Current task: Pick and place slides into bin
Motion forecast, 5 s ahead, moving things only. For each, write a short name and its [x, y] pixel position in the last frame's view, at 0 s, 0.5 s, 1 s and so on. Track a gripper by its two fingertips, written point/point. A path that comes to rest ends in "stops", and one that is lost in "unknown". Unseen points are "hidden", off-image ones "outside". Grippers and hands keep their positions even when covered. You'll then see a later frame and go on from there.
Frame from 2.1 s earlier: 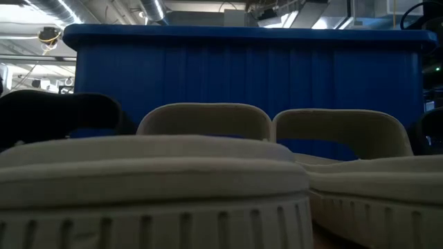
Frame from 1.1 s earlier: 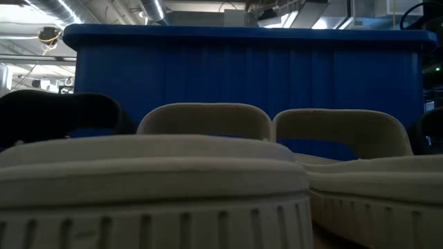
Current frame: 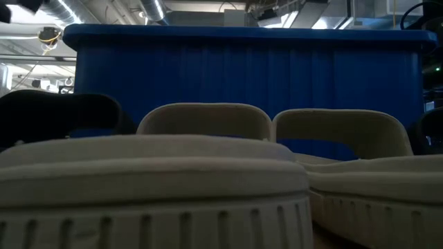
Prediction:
black slide: [31, 154] [31, 154] [31, 154] [31, 154] [31, 154] [31, 154] [31, 154] [31, 154] [31, 154] [38, 153] [43, 152]
beige slide: [158, 187] [158, 187] [158, 187] [158, 187] [158, 187] [158, 187] [158, 187] [158, 187] [158, 187] [170, 187] [179, 187]
left gripper: outside outside outside outside outside outside [0, 127]/[19, 120] [1, 138]/[26, 132] [3, 147]/[22, 143] [1, 127]/[16, 125] [0, 111]/[12, 109]

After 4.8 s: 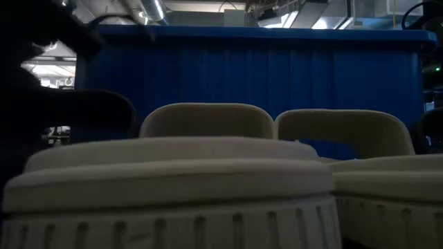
black slide: [3, 111] hidden hidden hidden [206, 21] [190, 52] hidden hidden hidden hidden hidden
left gripper: [0, 111]/[12, 109] outside outside outside outside [185, 50]/[199, 50] [184, 86]/[198, 86] [182, 102]/[196, 102] [177, 110]/[194, 110] [173, 114]/[194, 114] [173, 114]/[194, 114]

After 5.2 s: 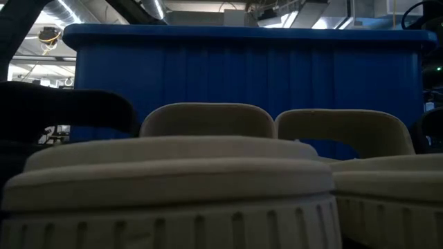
left gripper: [173, 114]/[194, 114] [173, 114]/[194, 114] [171, 114]/[196, 114] [167, 114]/[200, 114] [161, 111]/[207, 111] [159, 106]/[211, 106] [152, 83]/[203, 84] [146, 32]/[195, 37] [140, 1]/[185, 12] [109, 1]/[147, 16] [79, 0]/[108, 21]

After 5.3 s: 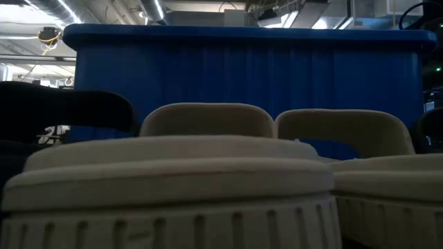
black slide: [43, 151] [43, 151] [43, 151] [42, 151] [40, 151] [42, 144] [46, 128] [45, 89] [161, 17] [205, 12] [202, 38]
left gripper: outside [31, 44]/[64, 50] [17, 118]/[52, 114] [22, 143]/[51, 136] [27, 144]/[47, 138] [35, 135]/[48, 131] [43, 118]/[57, 114] [42, 70]/[56, 66] outside outside [194, 28]/[208, 28]

